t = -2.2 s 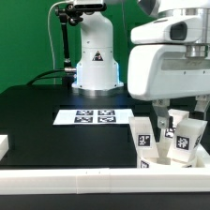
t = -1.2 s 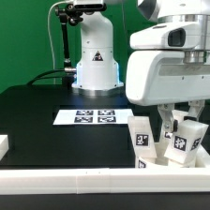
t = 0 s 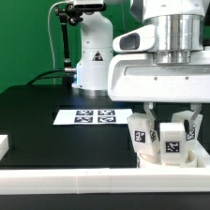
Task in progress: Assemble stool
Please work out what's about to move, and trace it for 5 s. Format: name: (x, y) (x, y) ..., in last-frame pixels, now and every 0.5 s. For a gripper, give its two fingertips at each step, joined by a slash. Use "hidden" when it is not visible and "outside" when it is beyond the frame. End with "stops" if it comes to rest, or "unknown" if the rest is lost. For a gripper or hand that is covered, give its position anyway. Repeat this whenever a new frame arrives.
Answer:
white tagged stool leg: (173, 145) (173, 144) (174, 142) (175, 142) (175, 142) (177, 142) stops
white tagged stool leg: (185, 132) (182, 132) (182, 132) (181, 132) (177, 132) (173, 131) (171, 131) stops
gripper: (161, 130)/(184, 131) (170, 128)/(187, 131) (178, 127)/(188, 131) (182, 127)/(186, 131) (187, 128)/(183, 132) (193, 129)/(185, 133) (195, 128)/(184, 133) (197, 118)/(185, 125) (193, 117)/(188, 122) (178, 114)/(197, 117) (169, 114)/(201, 115)

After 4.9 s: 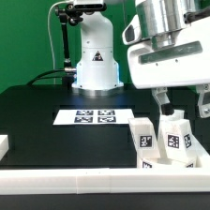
gripper: (170, 114)/(200, 115) (162, 116)/(206, 114) (160, 118)/(203, 114) (163, 120)/(200, 115) (173, 121)/(206, 116) (173, 125)/(202, 119) (168, 127)/(193, 122) (173, 129)/(186, 127) (171, 129)/(188, 127) (169, 129)/(190, 128) (172, 128)/(194, 128)

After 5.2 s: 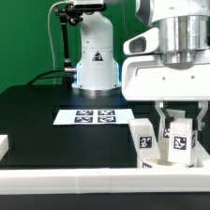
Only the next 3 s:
white tagged stool leg: (182, 142) (183, 142) (183, 142) (183, 143) (185, 142) (187, 142) (187, 142)
white tagged stool leg: (144, 141) (143, 139) (142, 136) (142, 136) (144, 137) stops
white tagged stool leg: (171, 131) (172, 131) (176, 131) (176, 131) (172, 130) (168, 130) (167, 129)
gripper: (173, 128)/(194, 128) (176, 127)/(192, 128) (179, 126)/(189, 129) (184, 126)/(185, 130) (189, 126)/(183, 131) (193, 126)/(185, 131) (195, 126)/(184, 130)

